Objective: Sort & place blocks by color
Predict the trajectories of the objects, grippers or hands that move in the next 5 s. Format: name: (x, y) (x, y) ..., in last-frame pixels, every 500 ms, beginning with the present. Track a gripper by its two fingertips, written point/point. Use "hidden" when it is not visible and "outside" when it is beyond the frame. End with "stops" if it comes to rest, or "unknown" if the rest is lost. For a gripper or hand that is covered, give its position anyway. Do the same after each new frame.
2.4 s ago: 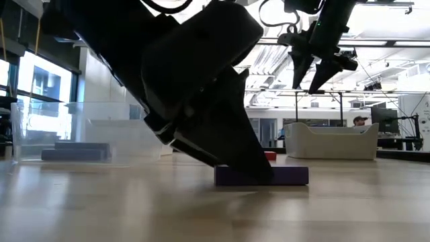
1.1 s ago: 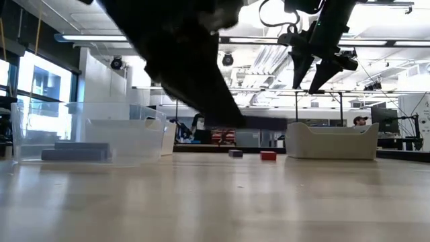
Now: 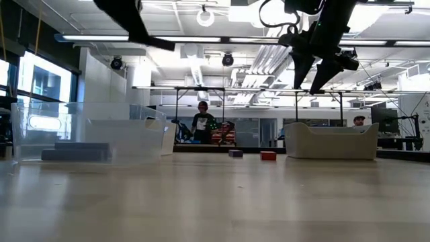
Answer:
purple block: (152, 41) (113, 85) (101, 110) (105, 111) (106, 118) (108, 137) (110, 155) stops
robot's left gripper: (151, 46)/(150, 45) (114, 86)/(112, 86) (99, 110)/(96, 111) (105, 112)/(103, 113) (106, 118)/(103, 118) (104, 131)/(100, 132) (101, 132)/(94, 133) (120, 101)/(118, 97) (120, 66)/(122, 51) (100, 58)/(102, 38) (99, 57)/(103, 38)
robot's right gripper: (296, 90)/(310, 95) (294, 89)/(308, 94) (293, 88)/(307, 94) (294, 83)/(308, 92) (289, 65)/(302, 79) (303, 46)/(314, 65) (316, 14)/(320, 46) outside outside outside/(366, 57) outside/(419, 139)

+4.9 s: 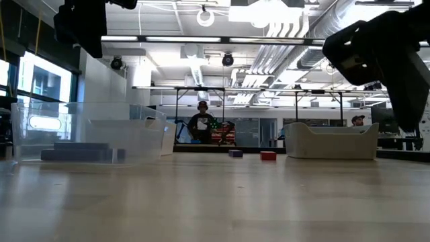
red block: hidden hidden hidden (415, 218) (334, 162) (259, 108) (193, 58) (181, 46) (170, 35) (163, 27) (163, 28)
robot's left gripper: (99, 57)/(102, 38) (99, 57)/(103, 38) (99, 58)/(103, 38) (101, 58)/(103, 38) (104, 59)/(108, 39) (116, 63)/(122, 43) (135, 38)/(139, 9) (145, 44)/(152, 18) (146, 41)/(153, 15) (150, 37)/(155, 18) (158, 30)/(159, 25)
robot's right gripper: outside/(411, 128) outside outside outside (429, 178)/(394, 176) (285, 112)/(275, 114) (220, 66)/(217, 68) (195, 45)/(193, 46) (183, 35)/(182, 36) stops

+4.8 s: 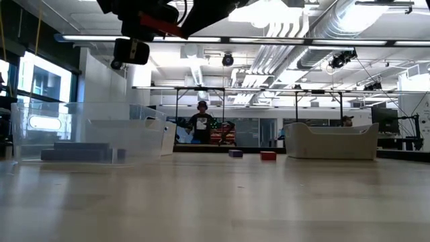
red block: (163, 26) (166, 32) (169, 47) (165, 69) (157, 89) (149, 108) hidden hidden hidden hidden hidden
robot's left gripper: (157, 30)/(159, 21) (161, 36)/(162, 31) (164, 44)/(165, 39) (163, 80)/(164, 78) (151, 94)/(153, 93) (146, 114)/(149, 114) (143, 133)/(145, 133) (141, 137)/(143, 137) (140, 136)/(144, 137) (145, 115)/(148, 115) (146, 87)/(149, 85)
robot's right gripper: (182, 37)/(181, 37) (186, 40)/(184, 40) (195, 51)/(193, 48) (209, 67)/(209, 62) (212, 76)/(212, 74) (212, 79)/(217, 80) (214, 81)/(223, 84) (216, 84)/(226, 88) (216, 96)/(227, 100) (221, 111)/(234, 114) (227, 126)/(241, 128)

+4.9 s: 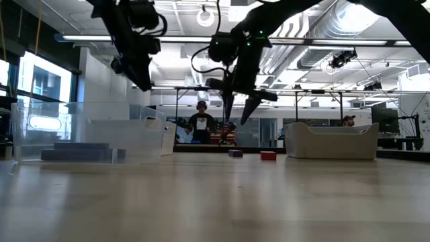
purple block: (235, 153) (235, 153) (235, 153) (236, 153) (227, 146) (199, 112) (186, 87) (180, 79) (164, 67) (153, 55) (147, 47)
robot's left gripper: (146, 92)/(149, 90) (143, 78)/(147, 75) (141, 78)/(144, 76) (141, 79)/(144, 76) (137, 80)/(140, 78) (136, 79)/(139, 75) (137, 75)/(142, 68) (139, 60)/(144, 49) (137, 56)/(143, 44) (134, 52)/(140, 39) (132, 49)/(138, 36)
robot's right gripper: (227, 123)/(241, 125) (227, 141)/(241, 143) (230, 154)/(244, 155) (233, 156)/(241, 157) (227, 153)/(233, 153) (199, 114)/(204, 115) (188, 87)/(191, 88) (185, 82)/(186, 83) (169, 70)/(169, 70) (157, 60)/(158, 59) (148, 46)/(150, 46)

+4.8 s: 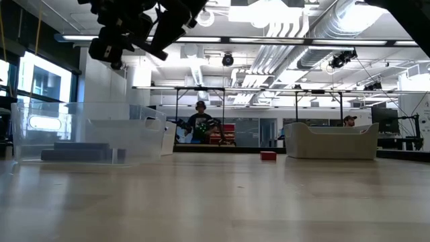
purple block: (148, 48) (146, 47) (145, 46) (134, 59) (122, 75) (109, 91) (97, 109) (96, 113) (85, 138) (82, 146) (82, 147)
robot's left gripper: (133, 50)/(139, 37) (133, 47)/(138, 37) (135, 48)/(137, 44) (126, 64)/(127, 61) (107, 77)/(107, 75) (94, 96)/(94, 95) (84, 112)/(84, 110) (84, 117)/(83, 116) (88, 118)/(84, 116) (91, 118)/(87, 114) (107, 106)/(104, 102)
robot's right gripper: (152, 53)/(154, 52) (147, 45)/(149, 45) (147, 45)/(150, 45) (153, 50)/(163, 52) (177, 72)/(190, 74) (184, 81)/(197, 87) (220, 94)/(232, 97) (241, 116)/(255, 115) (249, 128)/(265, 125) (263, 129)/(275, 125) (274, 123)/(282, 118)

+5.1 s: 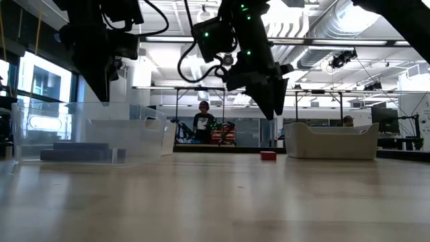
red block: (268, 156) (268, 156) (268, 156) (268, 156) (268, 156) (268, 156) (268, 156) (269, 156) (263, 150) (245, 137) (225, 108)
robot's left gripper: (107, 106)/(104, 102) (107, 106)/(104, 102) (108, 106)/(106, 103) (107, 106)/(105, 103) (109, 106)/(107, 104) (110, 106)/(107, 104) (109, 106)/(107, 104) (109, 106)/(106, 104) (109, 106)/(106, 104) (109, 106)/(107, 104) (121, 89)/(123, 82)
robot's right gripper: (273, 120)/(281, 115) (294, 115)/(298, 109) (309, 103)/(319, 101) (280, 93)/(295, 96) (260, 87)/(280, 94) (259, 117)/(280, 121) (254, 140)/(276, 142) (258, 159)/(281, 160) (264, 162)/(275, 162) (243, 146)/(254, 146) (222, 108)/(230, 109)

